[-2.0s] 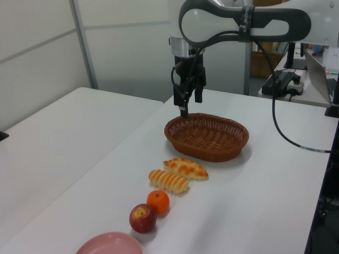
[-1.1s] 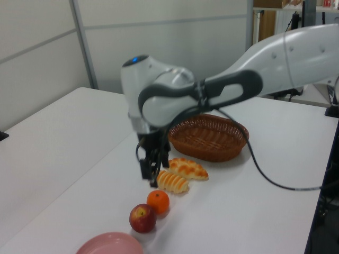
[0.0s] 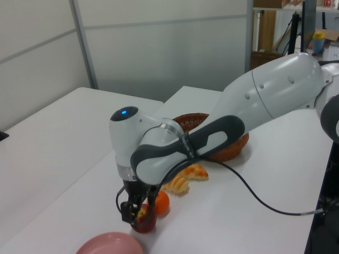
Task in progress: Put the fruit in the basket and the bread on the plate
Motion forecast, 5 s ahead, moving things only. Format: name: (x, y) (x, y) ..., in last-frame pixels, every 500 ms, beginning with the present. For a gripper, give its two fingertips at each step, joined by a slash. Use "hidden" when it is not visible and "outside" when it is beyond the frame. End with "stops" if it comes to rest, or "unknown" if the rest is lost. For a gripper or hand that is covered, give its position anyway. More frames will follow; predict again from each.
red apple: (143, 218) (141, 220) (141, 217) (144, 191) (164, 139) (206, 124) (216, 137) stops
gripper: (151, 206)/(135, 226) (152, 205)/(137, 226) (151, 207)/(139, 224) (152, 184)/(138, 200) (173, 132)/(158, 143) (215, 116)/(203, 126) (221, 125)/(208, 137) (210, 120)/(197, 133) (193, 138)/(180, 152) (195, 151)/(183, 166) (195, 157)/(184, 172)

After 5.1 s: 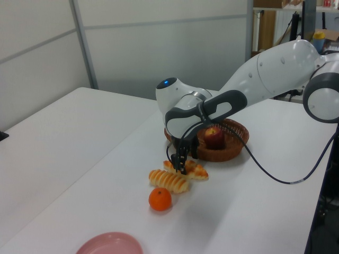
pointed braided bread: (186, 169) (186, 170) (184, 162) (159, 168) (129, 205) (119, 234) (118, 243) stops
gripper: (196, 158)/(185, 173) (195, 165)/(189, 175) (192, 160)/(189, 165) (169, 157)/(165, 162) (138, 201)/(133, 208) (127, 230)/(122, 241) (126, 214)/(113, 238) (151, 179)/(138, 201) (165, 172)/(156, 191) (164, 184)/(156, 203) (167, 192)/(161, 209)

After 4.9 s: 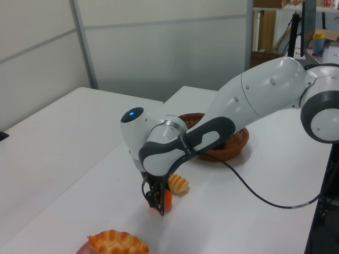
orange: (160, 199) (155, 173) (183, 124) (195, 123) (197, 133) (197, 135) (197, 135) (197, 135) (197, 135) hidden (197, 135)
striped bread roll: (169, 182) (169, 182) (169, 182) (169, 182) (169, 182) (169, 182) (169, 182) (164, 183) (146, 193) (124, 220) (110, 244)
gripper: (167, 192)/(161, 210) (163, 171)/(155, 187) (191, 121)/(181, 132) (205, 120)/(196, 130) (204, 117)/(194, 130) (177, 143)/(166, 158) (181, 177)/(170, 193) (177, 179)/(171, 188) (152, 188)/(149, 192) (131, 228)/(128, 235) (113, 253)/outside

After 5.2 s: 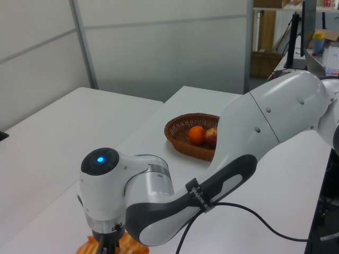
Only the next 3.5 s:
gripper: (114, 248)/outside (121, 217)/(107, 247) (166, 136)/(149, 152) (208, 115)/(191, 127) (201, 104)/(184, 116) (202, 102)/(185, 115) (204, 100)/(187, 112) (204, 100)/(187, 112)

